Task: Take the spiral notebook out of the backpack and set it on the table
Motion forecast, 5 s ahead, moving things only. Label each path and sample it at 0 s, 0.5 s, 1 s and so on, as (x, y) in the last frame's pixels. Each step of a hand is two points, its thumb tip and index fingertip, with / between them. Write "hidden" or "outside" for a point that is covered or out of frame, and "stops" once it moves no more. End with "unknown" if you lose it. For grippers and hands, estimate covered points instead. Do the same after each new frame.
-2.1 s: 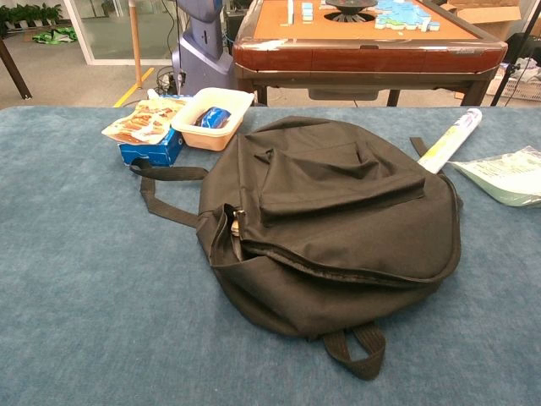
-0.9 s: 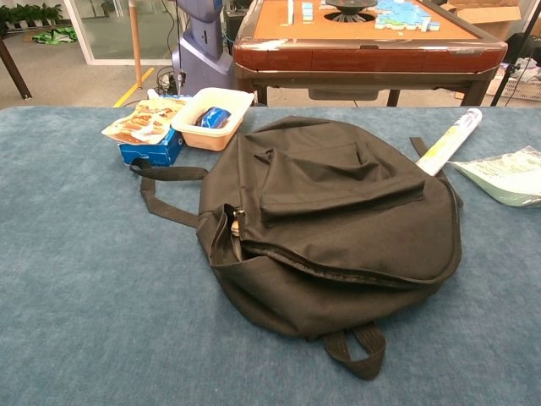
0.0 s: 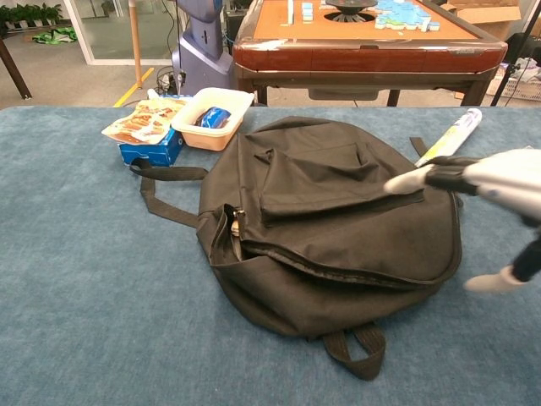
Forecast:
black backpack: (328, 227) (328, 227) (328, 227) (328, 228) (328, 229) (326, 215) (325, 210) (325, 207) (323, 202) (317, 195) (317, 195)
left robot hand: outside outside outside outside outside (39, 120)/(91, 103) (154, 161)/(195, 149) (235, 200)/(264, 188) (243, 222)/(276, 203) (238, 216)/(269, 203) (264, 222)/(294, 196)
right robot hand: (467, 285)/(385, 188) (367, 293)/(297, 200) (366, 263)/(306, 182) (370, 225)/(324, 184) (338, 164)/(342, 146) (326, 88)/(333, 74) (307, 73)/(314, 59) (301, 64)/(307, 51) (298, 70)/(305, 55) stops

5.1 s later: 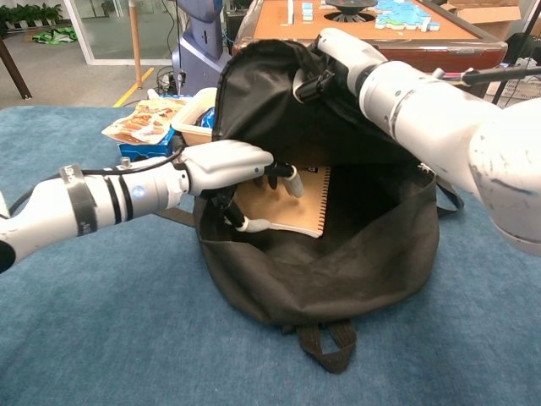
black backpack: (317, 195) (317, 195) (317, 195) (316, 194) (313, 190) (312, 187) (312, 186) (316, 187) (316, 193) (314, 200) (314, 210)
brown spiral notebook: (281, 195) (281, 195) (281, 194) (281, 192) (280, 186) (282, 181) (290, 178) (290, 171) (264, 142) (234, 104) (198, 61)
left robot hand: (269, 223)/(299, 195) (265, 226)/(300, 190) (266, 228)/(304, 186) (267, 226)/(306, 176) (265, 215)/(294, 180) (267, 203)/(284, 183) (279, 187)/(283, 178) (283, 174)/(286, 165) (241, 112)/(246, 99) (194, 41)/(201, 27) (153, 0)/(162, 0)
right robot hand: (300, 71)/(308, 57) (297, 74)/(305, 59) (298, 76)/(306, 61) (298, 81)/(307, 66) (301, 78)/(311, 64) (306, 73)/(316, 60) (314, 70)/(324, 58) (331, 71)/(341, 60) (342, 90)/(352, 77) (354, 128)/(356, 99) (383, 225)/(346, 144)

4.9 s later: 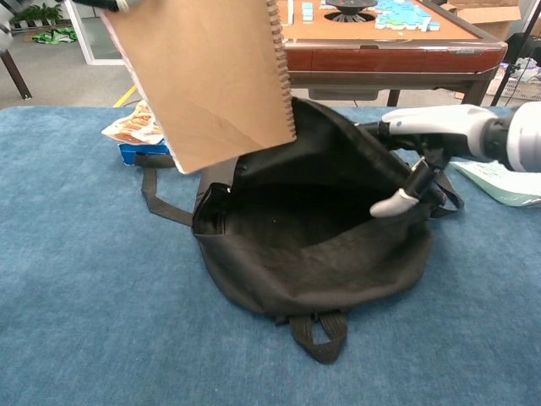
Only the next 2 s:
brown spiral notebook: (203, 66) (179, 42) (212, 88) (228, 135) (221, 154)
left robot hand: (156, 0)/(165, 0) (139, 0)/(150, 0) (189, 18)/(199, 16) (220, 47)/(225, 29) (202, 48)/(212, 13)
right robot hand: (372, 211)/(345, 132) (426, 281)/(349, 194) (493, 200)/(416, 94) (536, 126)/(469, 7) outside

